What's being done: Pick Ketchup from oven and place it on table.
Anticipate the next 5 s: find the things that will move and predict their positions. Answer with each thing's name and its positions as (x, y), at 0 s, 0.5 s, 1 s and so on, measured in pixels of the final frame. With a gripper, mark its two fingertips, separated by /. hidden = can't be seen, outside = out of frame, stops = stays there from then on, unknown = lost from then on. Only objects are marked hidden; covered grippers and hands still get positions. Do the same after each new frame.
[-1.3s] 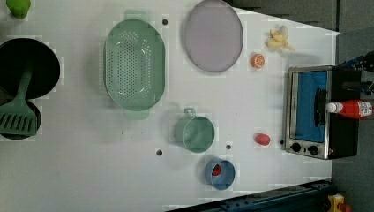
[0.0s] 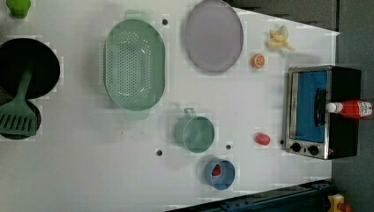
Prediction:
red ketchup bottle: (351, 108) (351, 108) (351, 108) (351, 107) (352, 105) (358, 101) (369, 94) hidden hidden (274, 105) (257, 113)
black robot gripper: outside outside (363, 104)/(371, 121) (362, 101)/(365, 119) (360, 98)/(359, 118) (365, 93)/(362, 114) outside outside outside (265, 94)/(283, 109) (250, 103)/(265, 119)

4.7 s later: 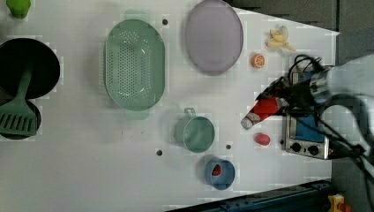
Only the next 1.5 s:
red ketchup bottle: (263, 110) (252, 116) (241, 121) (242, 115)
black robot gripper: (256, 99)/(272, 115) (246, 106)/(259, 122) (242, 105)/(258, 122) (313, 69)/(322, 96)

